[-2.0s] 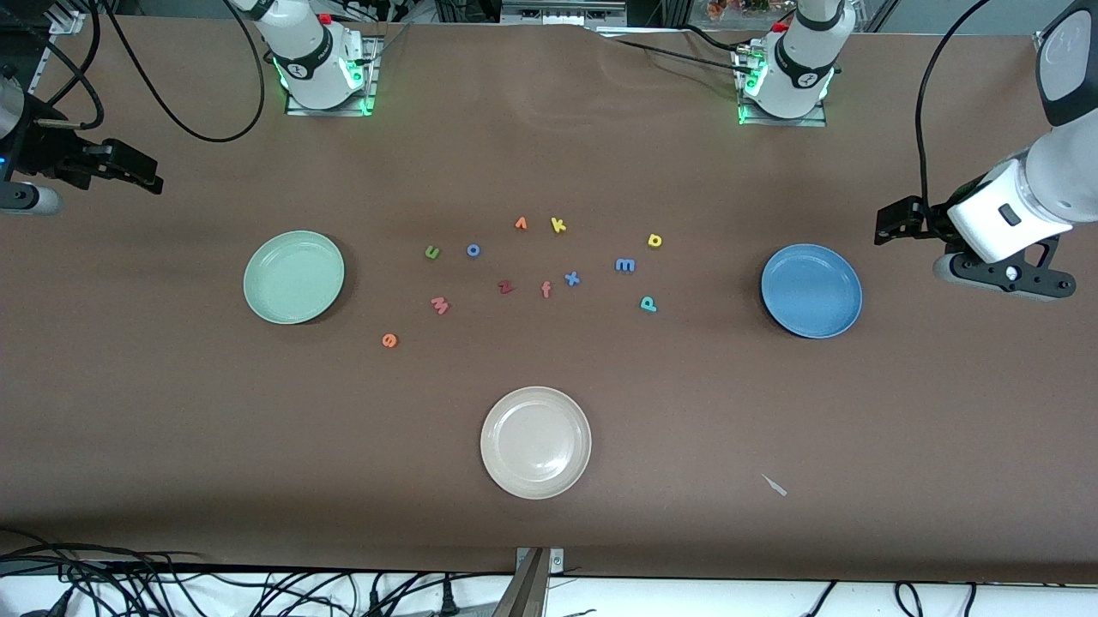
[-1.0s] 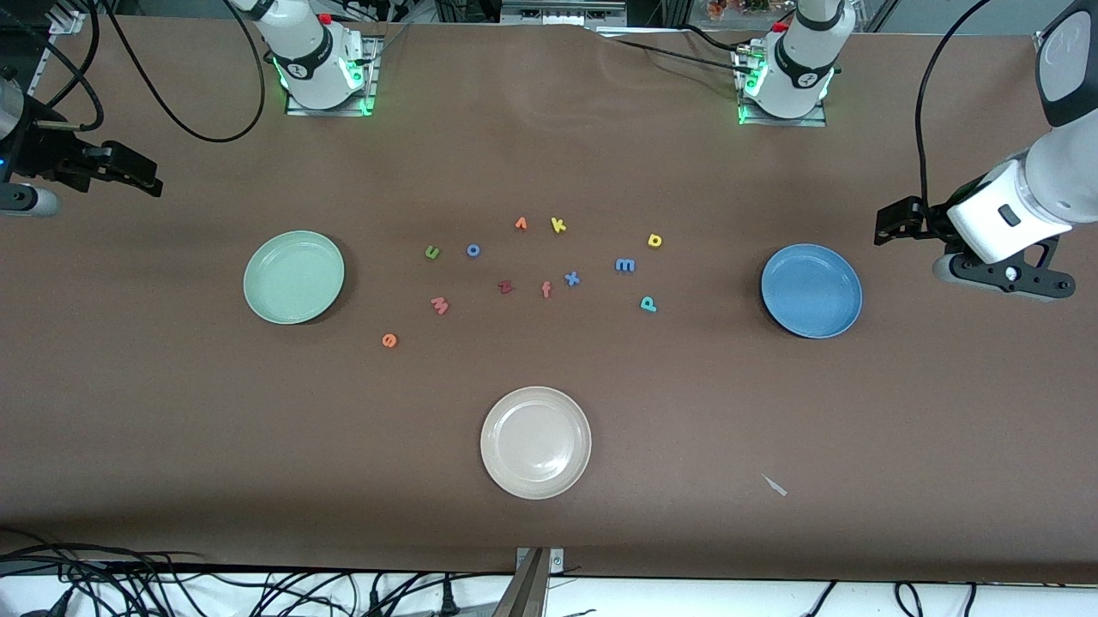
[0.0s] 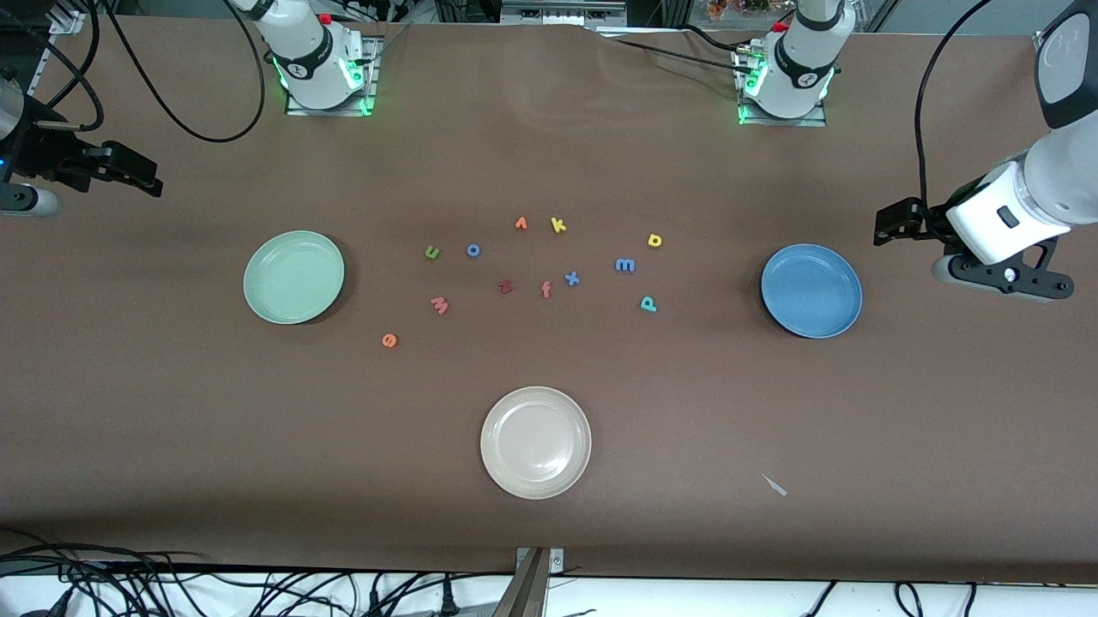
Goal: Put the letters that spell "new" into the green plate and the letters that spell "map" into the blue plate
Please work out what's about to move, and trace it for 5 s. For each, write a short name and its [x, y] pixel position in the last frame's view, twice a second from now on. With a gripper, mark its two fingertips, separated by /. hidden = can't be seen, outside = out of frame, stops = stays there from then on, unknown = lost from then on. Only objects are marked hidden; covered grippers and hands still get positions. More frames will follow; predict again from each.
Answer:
robot's right gripper: [93, 187]/[158, 191] [93, 187]/[158, 191] [93, 187]/[158, 191] [93, 187]/[158, 191] [93, 187]/[158, 191] [93, 187]/[158, 191] [93, 187]/[158, 191] [93, 187]/[158, 191] [94, 188]/[159, 192] [104, 194]/[169, 197] [125, 225]/[189, 226]

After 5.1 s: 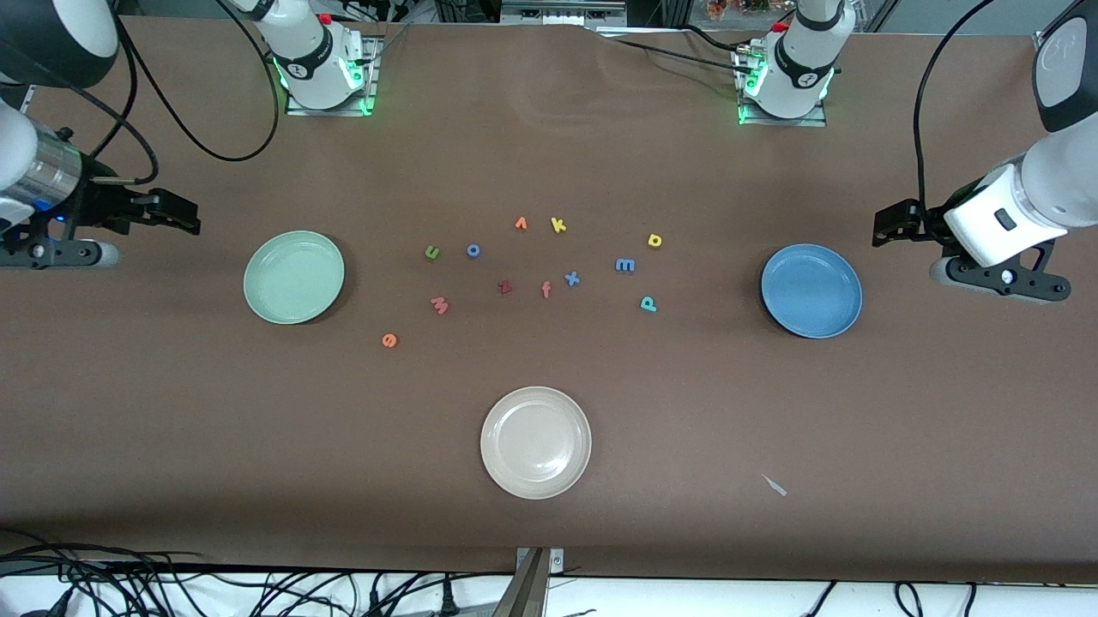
orange letter e: [389, 341] [389, 341] [389, 341] [389, 341] [385, 339] [370, 334] [355, 329] [341, 318] [328, 289] [314, 260] [314, 257]
robot's left gripper: [877, 240]/[940, 253] [876, 240]/[940, 253] [874, 240]/[938, 253] [876, 240]/[940, 254] [869, 239]/[933, 254] [834, 257]/[892, 271] [747, 283]/[800, 285] [681, 328]/[724, 307] [650, 337]/[686, 310] [635, 321]/[664, 297] [639, 314]/[657, 298]
robot's right gripper: [132, 229]/[196, 229] [232, 295]/[293, 292] [312, 324]/[364, 326] [355, 330]/[400, 332] [364, 336]/[404, 341] [378, 341]/[393, 343] [376, 344]/[388, 346] [313, 311]/[328, 312] [287, 257]/[301, 258] [297, 254]/[310, 255] [284, 259]/[319, 261]

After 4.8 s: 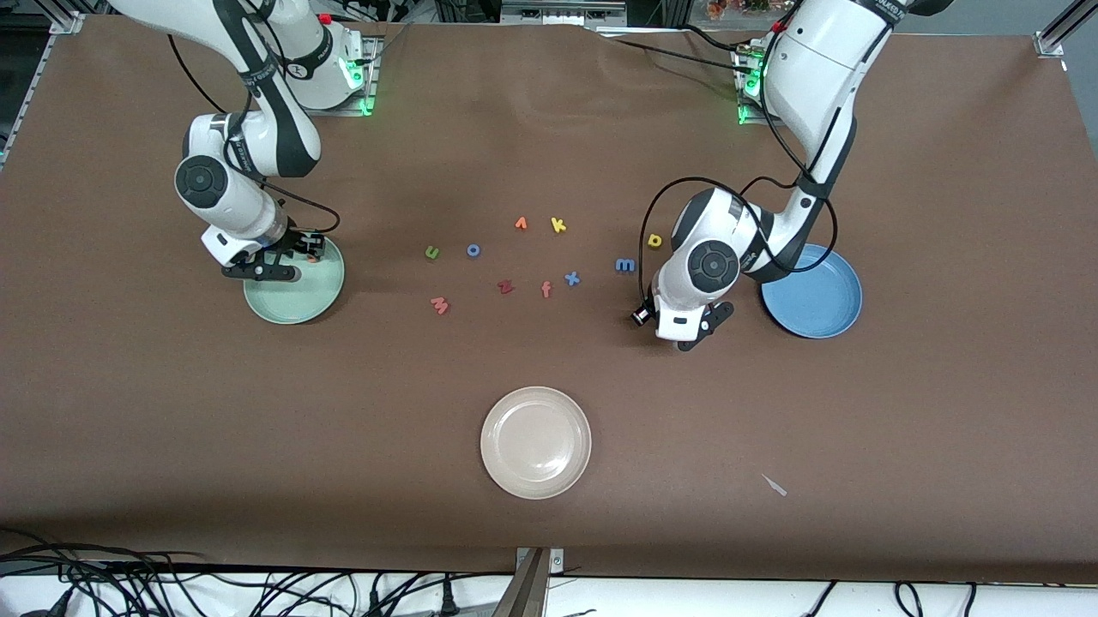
robot's left gripper: [638, 314]/[660, 296] [638, 312]/[654, 299] [641, 310]/[651, 301] [661, 304]/[672, 296] [759, 282]/[774, 277] [814, 283]/[829, 280] [817, 292]/[834, 288] [771, 293]/[816, 285] [669, 275]/[710, 264] [634, 247]/[672, 239] [637, 242]/[670, 236]
robot's right gripper: [292, 255]/[315, 256] [274, 274]/[319, 275] [275, 287]/[322, 287] [288, 289]/[337, 292] [325, 288]/[373, 296] [370, 286]/[416, 298] [405, 290]/[449, 306] [426, 293]/[467, 311] [427, 292]/[468, 311] [424, 288]/[463, 306] [424, 288]/[461, 305]

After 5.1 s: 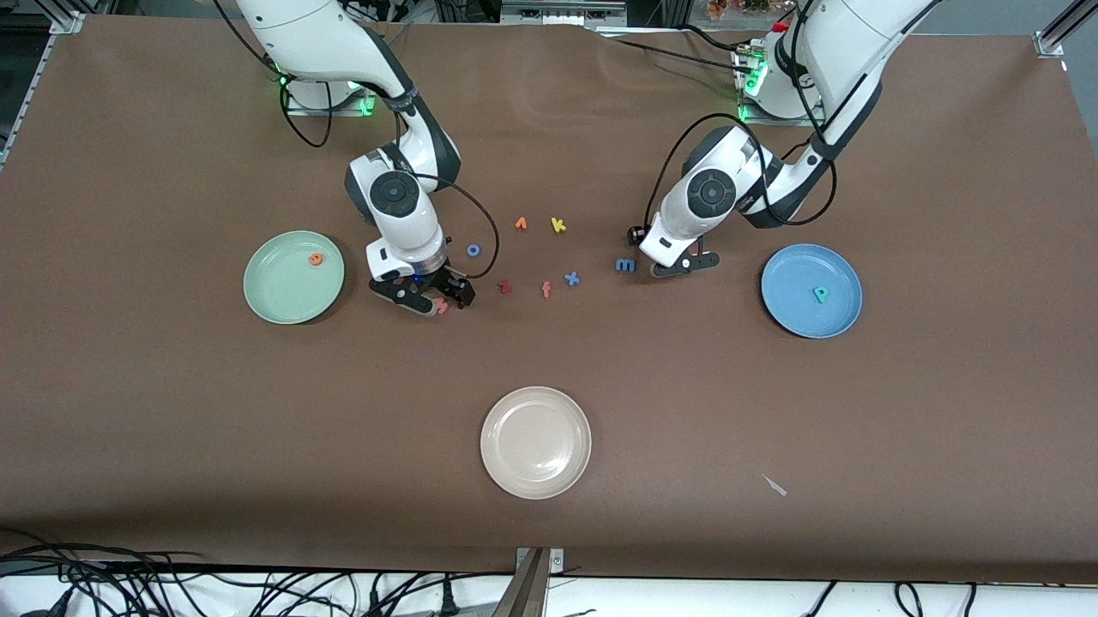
red letter w: [439, 305] [439, 305] [439, 305] [439, 305] [439, 306] [437, 309] [430, 315] [416, 308] [385, 297] [345, 290] [304, 277]
robot's left gripper: [638, 240]/[670, 234] [643, 240]/[661, 236] [645, 240]/[658, 237] [660, 262]/[674, 258] [741, 270]/[757, 266] [809, 285]/[824, 283] [801, 291]/[816, 290] [786, 297]/[823, 293] [719, 293]/[763, 282] [647, 292]/[686, 275] [621, 275]/[661, 263]
robot's right gripper: [423, 289]/[461, 305] [422, 290]/[460, 307] [419, 294]/[456, 311] [420, 296]/[456, 312] [431, 303]/[447, 310] [431, 304]/[446, 311] [425, 312]/[441, 319] [409, 304]/[426, 310] [372, 292]/[391, 297] [333, 286]/[352, 289] [292, 275]/[312, 276]

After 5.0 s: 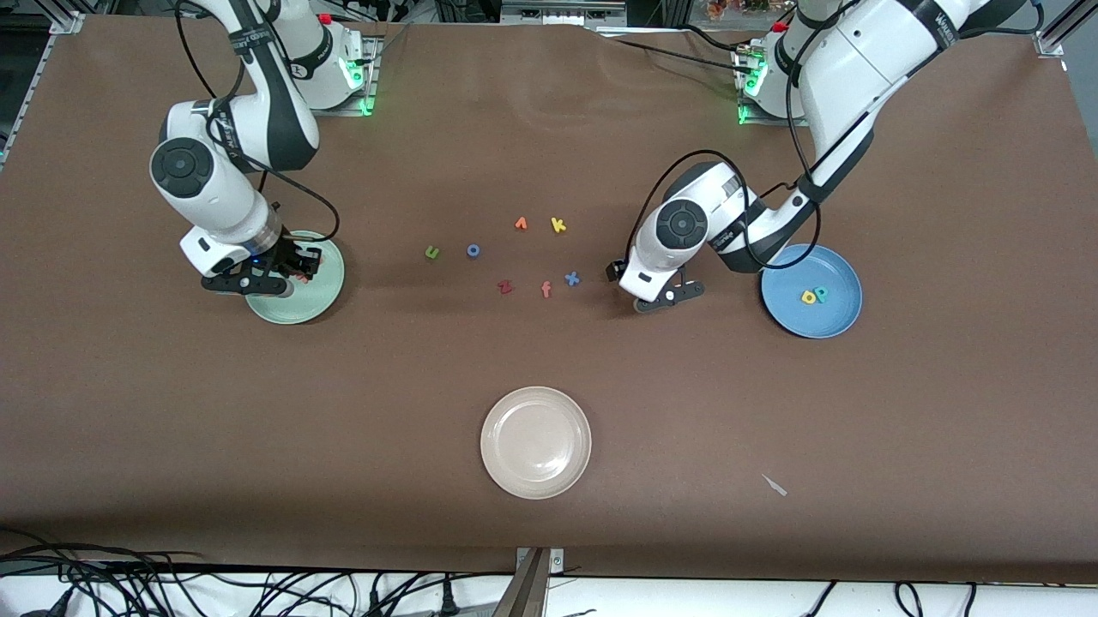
red letter w: [300, 276] [281, 270] stops
robot's left gripper: [619, 275]/[659, 263] [612, 269]/[647, 260] [613, 268]/[642, 260] [615, 267]/[635, 262] [616, 267]/[635, 262] [648, 270]/[668, 264] [748, 264]/[769, 260] [793, 273]/[815, 271] [782, 286]/[815, 282] [796, 309]/[847, 304] [779, 325]/[835, 319]
robot's right gripper: [290, 275]/[309, 276] [271, 270]/[290, 271] [259, 268]/[278, 268] [267, 264]/[285, 264] [267, 263]/[287, 263] [259, 263]/[292, 262] [257, 264]/[293, 264] [251, 268]/[293, 267] [247, 270]/[293, 269] [244, 250]/[292, 251] [299, 229]/[347, 238]

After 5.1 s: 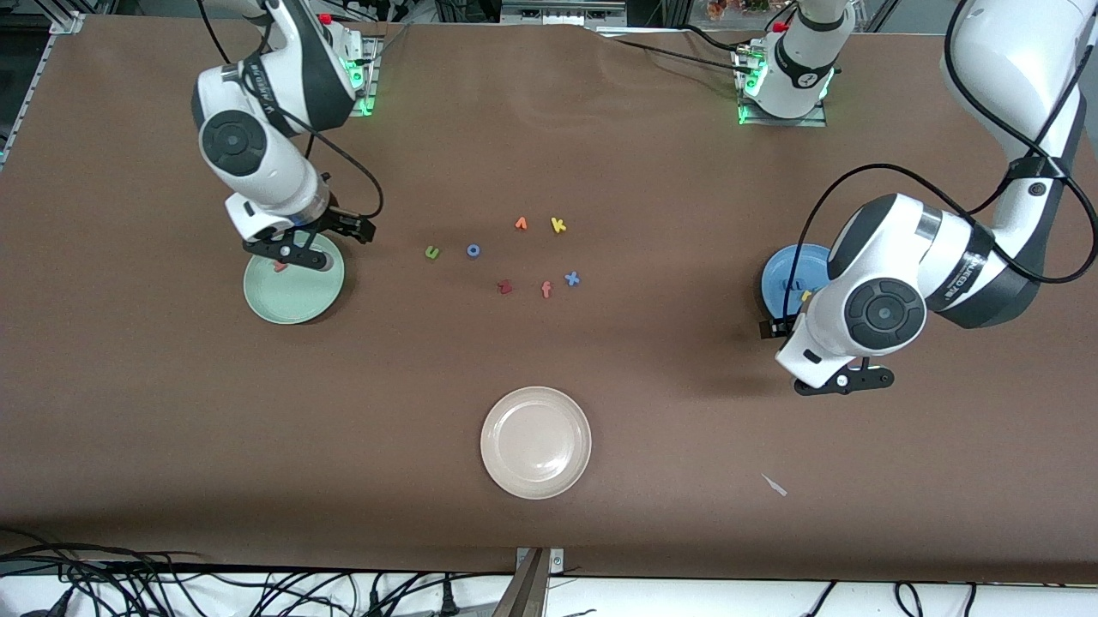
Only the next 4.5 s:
green letter n: [431, 252] [431, 252] hidden hidden hidden hidden hidden hidden hidden [304, 293]
robot's left gripper: [777, 327]/[833, 320] [814, 320]/[874, 316] [856, 303]/[914, 300] [861, 286]/[918, 287] [871, 285]/[929, 288] [883, 283]/[943, 288] [887, 281]/[948, 286] stops
robot's right gripper: [313, 227]/[360, 239] [360, 239]/[400, 256] [402, 240]/[436, 261] [414, 242]/[443, 260] [429, 253]/[440, 259] [402, 262]/[413, 267] [314, 280]/[326, 283] [283, 286]/[309, 290] [267, 284]/[314, 290] [237, 279]/[294, 282]

